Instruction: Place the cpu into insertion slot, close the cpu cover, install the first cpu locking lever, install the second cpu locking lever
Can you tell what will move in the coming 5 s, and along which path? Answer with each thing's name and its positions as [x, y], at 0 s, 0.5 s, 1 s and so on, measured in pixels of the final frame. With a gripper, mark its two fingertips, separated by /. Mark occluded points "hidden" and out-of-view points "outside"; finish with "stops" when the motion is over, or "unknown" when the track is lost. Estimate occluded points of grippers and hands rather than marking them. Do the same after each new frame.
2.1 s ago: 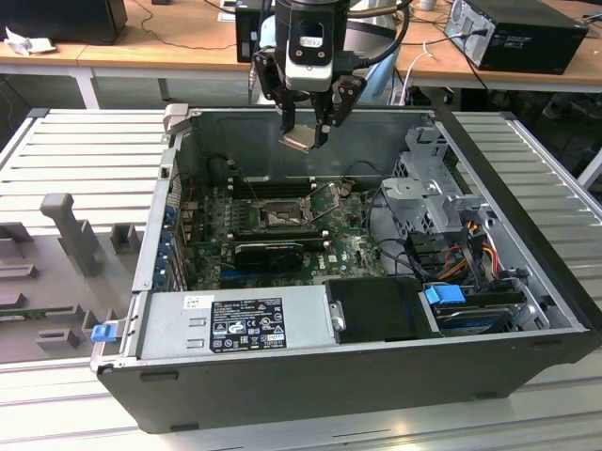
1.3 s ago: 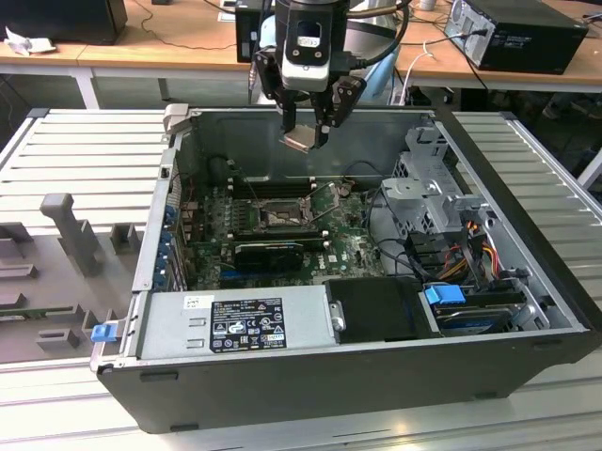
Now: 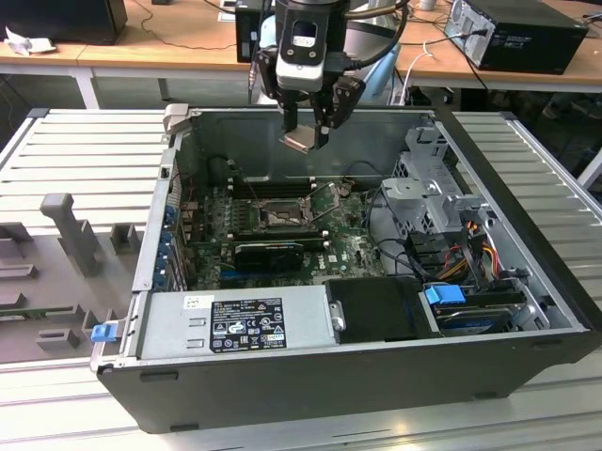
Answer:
gripper: [318, 146]/[292, 133] [318, 147]/[293, 133] [318, 147]/[293, 133] [318, 147]/[294, 133] [318, 148]/[295, 134] [318, 151]/[297, 135] [317, 153]/[299, 136] [317, 154]/[301, 137] [316, 156]/[303, 137] [315, 157]/[305, 138] [314, 159]/[308, 140]

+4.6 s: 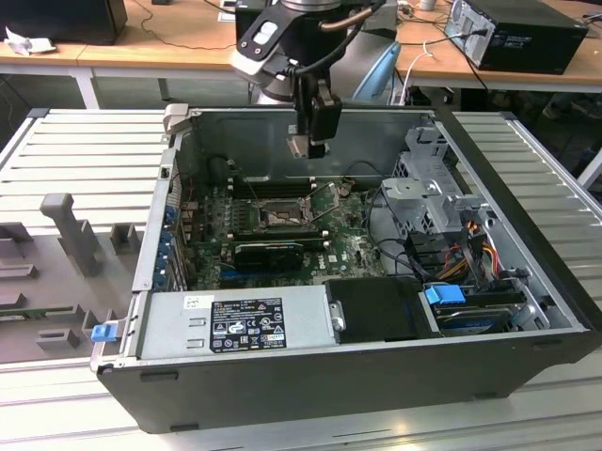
silver CPU chip: [308, 145] [309, 147] [309, 149] [309, 151] [309, 154] [309, 157] [308, 161] [307, 164] [307, 167] [306, 170] [306, 174]
gripper: [315, 157]/[306, 139] [314, 160]/[308, 140] [312, 161]/[310, 142] [311, 163]/[311, 143] [310, 166]/[312, 146] [310, 169]/[311, 150] [309, 174]/[311, 154] [308, 178]/[312, 159] [307, 180]/[311, 161] [306, 183]/[311, 164] [305, 186]/[309, 167]

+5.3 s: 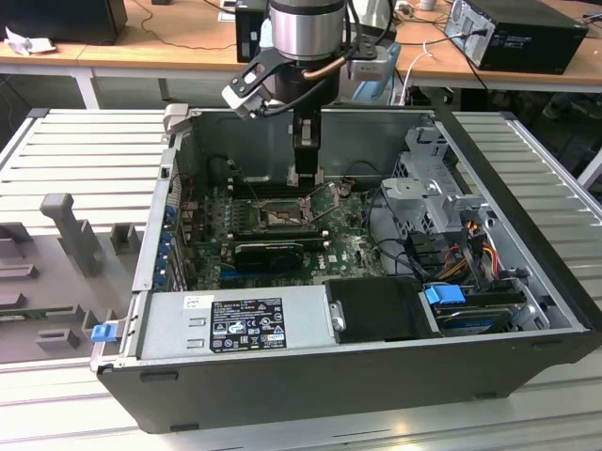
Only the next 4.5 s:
silver CPU chip: [306, 176] [305, 176] [304, 177] [303, 179] [303, 182] [302, 184] [300, 187] [300, 190] [297, 193] [293, 197]
gripper: [306, 188]/[308, 168] [305, 188]/[305, 169] [305, 189]/[305, 169] [305, 191]/[305, 171] [305, 193]/[305, 173] [304, 195]/[303, 176] [304, 198]/[301, 179] [303, 201]/[300, 181] [301, 205]/[298, 185] [296, 208]/[292, 189]

